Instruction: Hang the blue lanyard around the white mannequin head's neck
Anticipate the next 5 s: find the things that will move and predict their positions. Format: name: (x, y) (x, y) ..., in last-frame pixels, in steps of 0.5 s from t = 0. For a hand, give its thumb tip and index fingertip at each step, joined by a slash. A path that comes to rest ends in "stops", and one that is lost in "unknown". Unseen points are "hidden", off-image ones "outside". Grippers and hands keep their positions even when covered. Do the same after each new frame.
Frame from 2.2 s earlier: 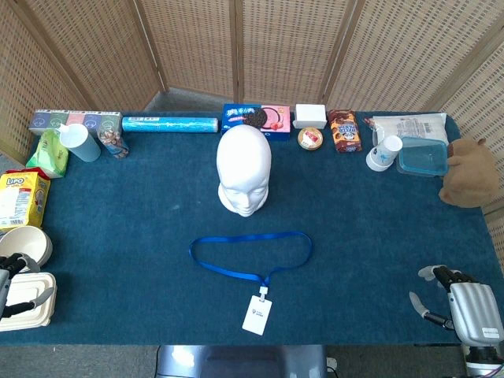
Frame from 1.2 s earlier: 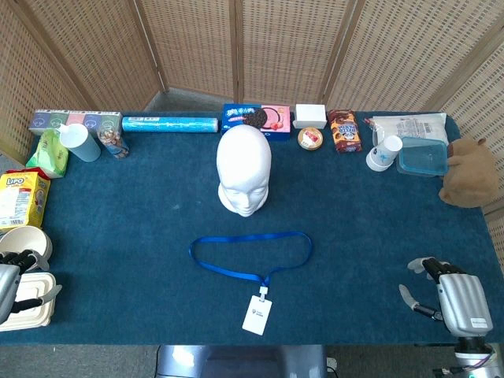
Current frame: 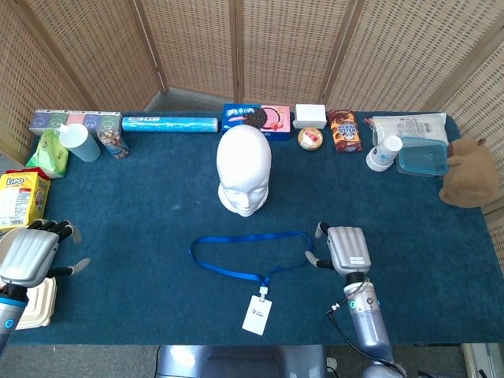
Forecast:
left hand: (90, 260)/(80, 241) (90, 257)/(81, 238) (88, 259)/(79, 241) (87, 261)/(77, 243) (86, 263)/(76, 244) (85, 264)/(75, 245) (83, 266)/(73, 247) (89, 267)/(80, 249) (117, 259)/(109, 241) (155, 248)/(150, 231) (176, 247)/(170, 235)
right hand: (306, 252)/(317, 236) (294, 250)/(304, 235) (292, 245)/(303, 233) (294, 241)/(304, 230) (298, 239)/(306, 230) (300, 238)/(308, 232) (306, 238)/(309, 234) (306, 238)/(308, 234) (303, 240)/(304, 236) stops

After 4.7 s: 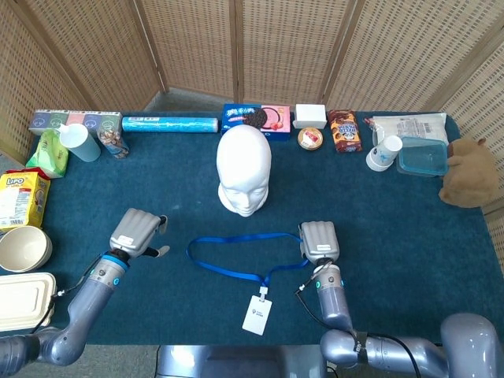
blue lanyard with white badge: (251, 272) (252, 272) (253, 272) (254, 272) (254, 272) (253, 272) (253, 272) (251, 270) (241, 262) (230, 245) (223, 217)
left hand: (169, 247)/(163, 232) (183, 247)/(177, 236) (193, 247)/(187, 240) (197, 248)/(190, 241) (197, 248)/(190, 242) (194, 246)/(189, 242) (192, 243)/(188, 240) (187, 239)/(184, 235) (174, 229)/(170, 224) (160, 212)/(156, 208) (153, 190)/(148, 186)
right hand: (302, 243)/(302, 238) (304, 243)/(304, 238) (306, 244)/(306, 239) (308, 244)/(308, 239) (309, 244)/(309, 240) (309, 244)/(309, 240) (310, 242)/(310, 238) (307, 243)/(307, 239) (295, 245)/(295, 241) (288, 239)/(288, 234) (287, 219)/(286, 215)

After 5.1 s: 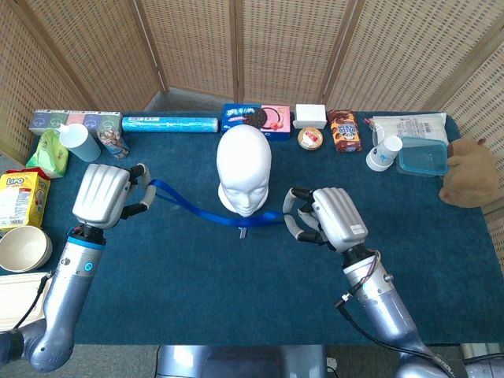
blue lanyard with white badge: (223, 213) (229, 193) (232, 177) (235, 166) (236, 161) (240, 162) (245, 160) (254, 175) (263, 193) stops
left hand: (153, 187)/(147, 183) (158, 163)/(152, 161) (159, 144)/(153, 142) (156, 138)/(149, 136) (153, 136)/(147, 136) (163, 138)/(156, 137) (170, 144)/(161, 135) (177, 157)/(163, 117) (171, 159)/(153, 109) (155, 165)/(131, 115) (109, 216)/(91, 171)
right hand: (287, 216)/(285, 211) (287, 177)/(286, 172) (287, 143)/(286, 139) (299, 132)/(299, 127) (306, 125)/(306, 120) (304, 123)/(305, 119) (310, 120)/(309, 115) (306, 130)/(306, 103) (305, 130)/(308, 97) (310, 135)/(316, 98) (350, 191)/(352, 155)

